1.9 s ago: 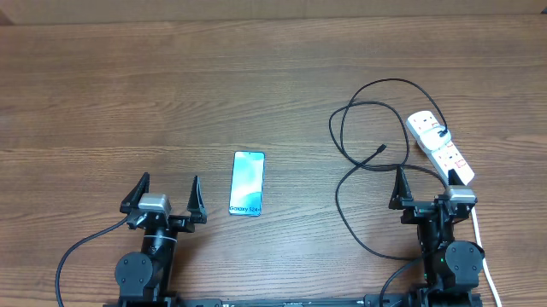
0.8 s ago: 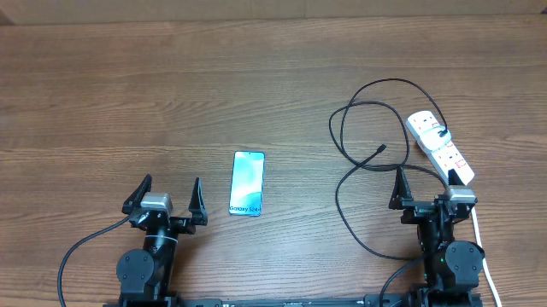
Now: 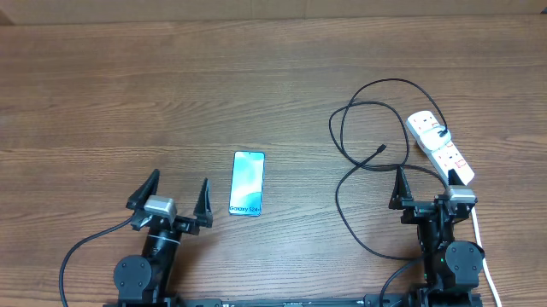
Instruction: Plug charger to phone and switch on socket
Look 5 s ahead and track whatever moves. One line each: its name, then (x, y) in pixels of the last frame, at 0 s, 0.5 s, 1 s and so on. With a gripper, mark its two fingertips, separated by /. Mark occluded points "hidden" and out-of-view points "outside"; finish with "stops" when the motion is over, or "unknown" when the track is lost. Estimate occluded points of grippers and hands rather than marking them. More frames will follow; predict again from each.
robot's left gripper: (160, 171)/(206, 180) (156, 152)/(205, 162) (191, 137)/(237, 145) (224, 148)/(265, 156) (224, 177)/(262, 179) (226, 182)/(264, 184) (227, 178)/(265, 178) (226, 195)/(264, 196) (229, 184)/(267, 184) (230, 182)/(264, 182) (233, 182)/(260, 183)

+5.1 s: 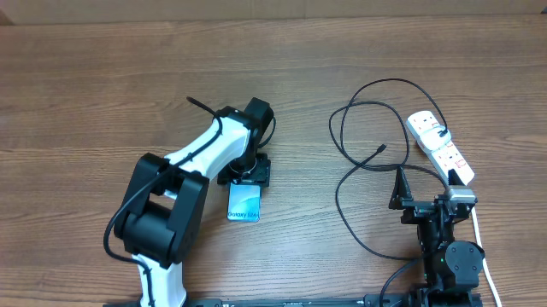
Galaxy phone with blue screen: (245, 189) (253, 178) (264, 180) (280, 168) (283, 158) (286, 149) (288, 142) (290, 140) (289, 139) (287, 135) (285, 134)
robot's left gripper: (232, 186)/(259, 187) (240, 177)/(267, 174) (254, 182)/(280, 178) (268, 166)/(288, 152) (268, 157)/(285, 138) (274, 153)/(289, 132) (283, 147)/(294, 123) (285, 146)/(294, 121) (285, 144)/(294, 120) (281, 140)/(289, 116) (280, 141)/(289, 117)
robot's right gripper: (401, 170)/(448, 171) (401, 170)/(448, 171) (401, 170)/(448, 171) (364, 189)/(387, 179) (352, 200)/(365, 191) (330, 183)/(359, 190) (305, 174)/(344, 181) (307, 173)/(346, 180) (306, 175)/(347, 179) (289, 178)/(329, 169) (274, 152)/(312, 150)

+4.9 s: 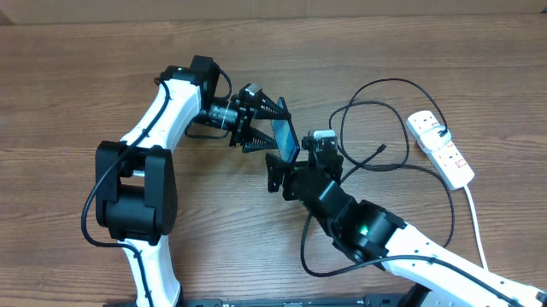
Galaxy phone with blue screen: (285, 134) (285, 135) (284, 133) (307, 131) (291, 131) (270, 125) (257, 122) (247, 123) (238, 124) (241, 130) (245, 134)
robot's left gripper: (280, 141)/(289, 117) (280, 141)/(289, 117) (279, 142)/(289, 117) (255, 133)/(270, 103) (197, 117)/(226, 91) (240, 126)/(267, 93) (252, 118)/(261, 103) (258, 107)/(259, 105) (227, 113)/(228, 112) (237, 117)/(237, 117) (245, 121)/(245, 120)
robot's right gripper: (271, 157)/(313, 153) (281, 150)/(302, 149) (286, 147)/(290, 147) (309, 137)/(309, 137) (302, 135)/(302, 135) (275, 133)/(275, 133) (267, 127)/(267, 127) (271, 119)/(269, 128) (298, 122)/(317, 150) (370, 122)/(393, 156) (363, 142)/(382, 167)

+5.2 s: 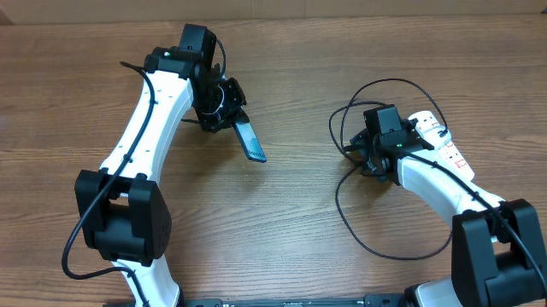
Galaxy phone with blue screen: (246, 135) (246, 134) (247, 133) (251, 126) (280, 84) (282, 93) (284, 94) (283, 94) (284, 94) (276, 90) (259, 81)
black charger cable: (385, 160) (384, 159) (383, 159) (381, 159) (366, 171) (363, 169) (361, 167) (360, 166) (360, 164) (361, 166) (364, 172)
robot's left gripper: (245, 121)/(246, 120) (245, 120)/(246, 120) (245, 121)/(246, 120) (251, 110)/(251, 110) (293, 72)/(293, 72) (298, 81)/(298, 80) (299, 80)/(299, 80) (298, 80)/(298, 79) (298, 80)/(298, 79) (295, 74)/(295, 74) (255, 59)/(255, 59)
robot's right gripper: (363, 141)/(380, 163) (363, 143)/(376, 159) (365, 156)/(365, 156) (356, 149)/(356, 149) (286, 200)/(286, 200) (280, 184)/(280, 184) (282, 166)/(282, 166) (274, 165)/(274, 165) (279, 160)/(279, 160) (294, 179)/(294, 179) (299, 192)/(312, 193)

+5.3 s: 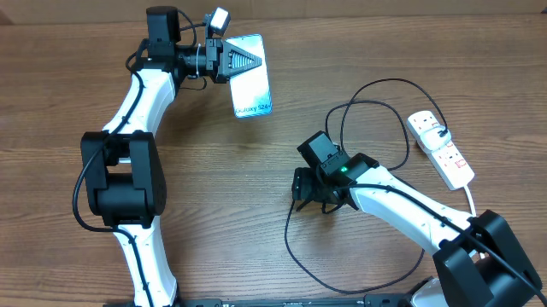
Galaxy phone with blue screen: (249, 76) (247, 75) (248, 75) (253, 78) (257, 79) (258, 80) stops
black charger cable: (366, 175) (366, 175) (367, 176) (360, 171) (354, 167) (353, 165) (352, 163) stops
robot's left gripper: (259, 60)/(259, 60) (259, 59)/(259, 59) (259, 59)/(259, 59) (259, 61)/(259, 61) (272, 66)/(272, 65) stops
robot's right gripper: (296, 189)/(323, 192) (290, 201)/(309, 202) (300, 200)/(300, 200) (273, 193)/(273, 193) (264, 172)/(264, 172) (255, 164)/(255, 164) (263, 155)/(263, 155) (259, 167)/(259, 167) (265, 160)/(265, 160) (265, 158)/(265, 158) (263, 155)/(263, 155)

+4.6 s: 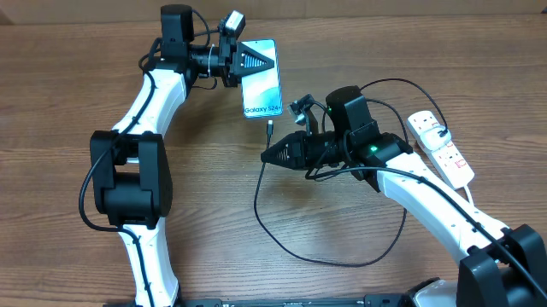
Galaxy phone with blue screen: (261, 78) (261, 78) (261, 76) (262, 76) (263, 76) (251, 72) (232, 67) (219, 64) (213, 63) (209, 63) (205, 62)
black charger cable: (353, 161) (351, 160) (350, 160) (350, 160) (350, 160) (356, 167) (363, 175) stops
robot's left gripper: (272, 63)/(272, 62) (273, 63)/(273, 63) (273, 61)/(273, 60) (275, 61)/(275, 61) (276, 62)/(276, 61) (264, 56)/(264, 56) (247, 51)/(247, 51) (232, 47)/(232, 47) (213, 44)/(213, 44) stops
robot's right gripper: (264, 157)/(264, 157) (262, 155)/(262, 155) (258, 154)/(258, 154) (258, 153)/(258, 153) (260, 151)/(260, 151) (300, 188)/(300, 188) (298, 179)/(316, 181) (295, 195)/(312, 197) (295, 199)/(311, 200) (295, 197)/(302, 198) (298, 191)/(299, 191)

